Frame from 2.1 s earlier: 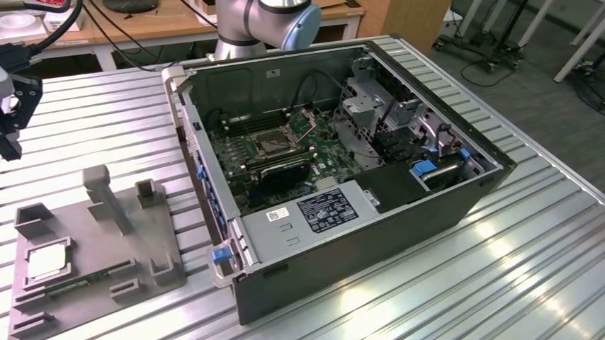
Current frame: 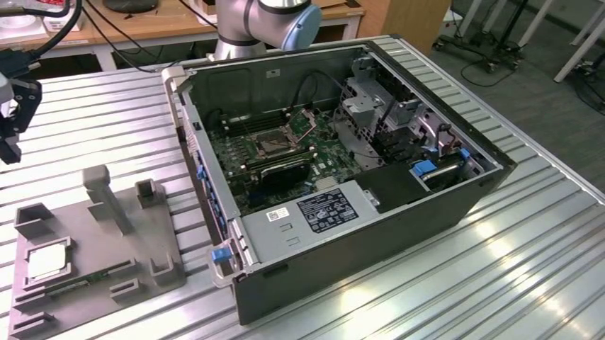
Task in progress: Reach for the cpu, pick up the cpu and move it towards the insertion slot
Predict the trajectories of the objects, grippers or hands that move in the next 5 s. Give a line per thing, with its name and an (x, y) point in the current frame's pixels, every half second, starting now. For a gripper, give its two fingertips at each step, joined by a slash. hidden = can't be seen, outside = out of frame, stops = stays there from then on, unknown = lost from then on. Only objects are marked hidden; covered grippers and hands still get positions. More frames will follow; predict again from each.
gripper: (125, 176)/(125, 176) (125, 177)/(124, 177) (126, 180)/(120, 181) (126, 185)/(118, 186) (130, 188)/(113, 190) (133, 189)/(109, 192) (141, 187)/(100, 192) stops

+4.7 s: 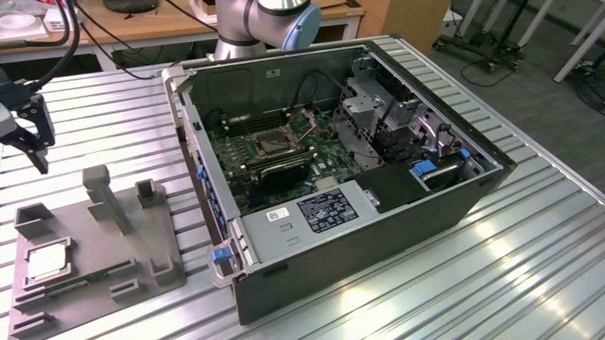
gripper: (143, 187)/(98, 194) (144, 189)/(99, 195) (146, 190)/(99, 197) (148, 193)/(98, 200) (148, 196)/(99, 203) (147, 199)/(98, 207) (145, 205)/(96, 213) (143, 213)/(94, 221) (143, 220)/(94, 228) stops

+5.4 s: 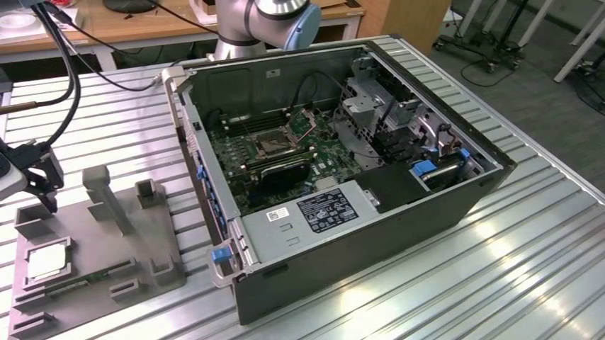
gripper: (143, 221)/(94, 229) (143, 223)/(94, 232) (144, 231)/(95, 240) (145, 236)/(96, 244) (146, 240)/(98, 249) (147, 244)/(100, 253) (148, 249)/(102, 257) (149, 252)/(103, 261) (151, 255)/(105, 264) (151, 258)/(106, 266) (152, 260)/(107, 268)

